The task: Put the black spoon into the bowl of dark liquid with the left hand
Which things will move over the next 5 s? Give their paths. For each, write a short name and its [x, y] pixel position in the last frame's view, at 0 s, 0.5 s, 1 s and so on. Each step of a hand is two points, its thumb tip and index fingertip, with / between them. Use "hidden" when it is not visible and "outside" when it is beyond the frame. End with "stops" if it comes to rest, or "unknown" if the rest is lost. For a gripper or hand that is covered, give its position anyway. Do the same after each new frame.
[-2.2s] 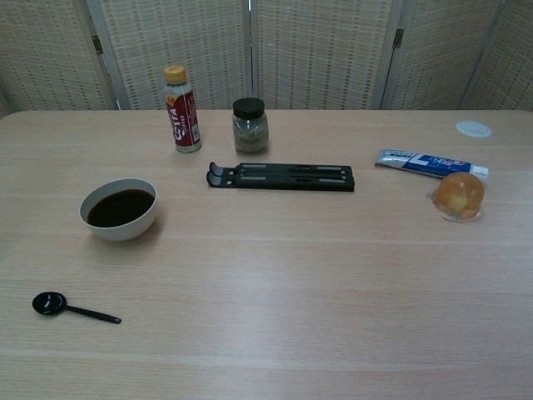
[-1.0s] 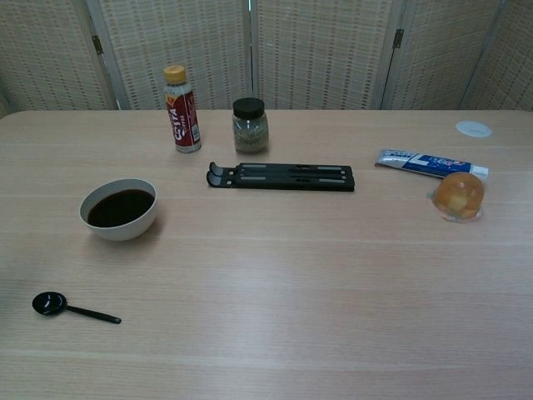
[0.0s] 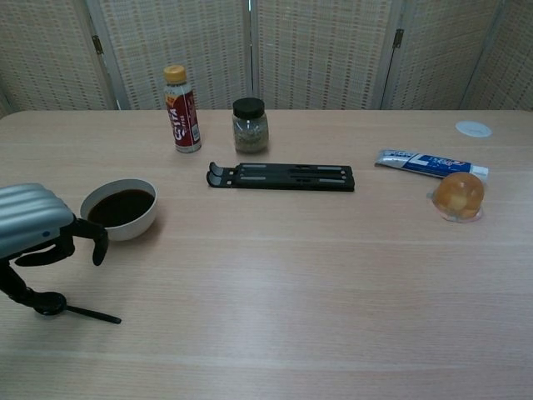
black spoon: [73, 309] [73, 309] [73, 309] [73, 309] [73, 309] [77, 307] [81, 306] [72, 274] [57, 218] [115, 178] [139, 184]
left robot hand: [60, 300]/[97, 264] [78, 311]/[103, 286] [89, 316]/[107, 299] [90, 318]/[103, 305] [92, 319]/[103, 308] [96, 319]/[103, 312] [98, 320]/[102, 315] [89, 280]/[93, 275] [74, 212]/[77, 206] [128, 168]/[130, 162] [153, 173]/[154, 168]

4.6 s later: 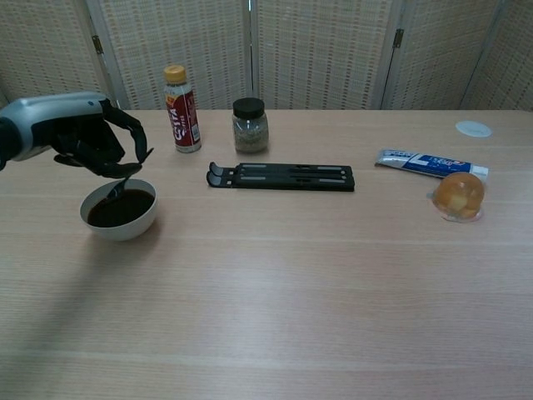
black spoon: [127, 177] [142, 186] [142, 194] [142, 199] [134, 194] [133, 199] [136, 196] [132, 201] [134, 194] [138, 199] [138, 194]
left robot hand: [141, 167]/[142, 161] [157, 175]/[157, 170] [158, 185]/[158, 180] [157, 191]/[158, 185] [151, 185]/[151, 180] [150, 192]/[150, 186] [152, 189]/[152, 184] [149, 195]/[149, 190] [150, 187]/[150, 181] [154, 193]/[154, 188] [154, 188]/[154, 183]

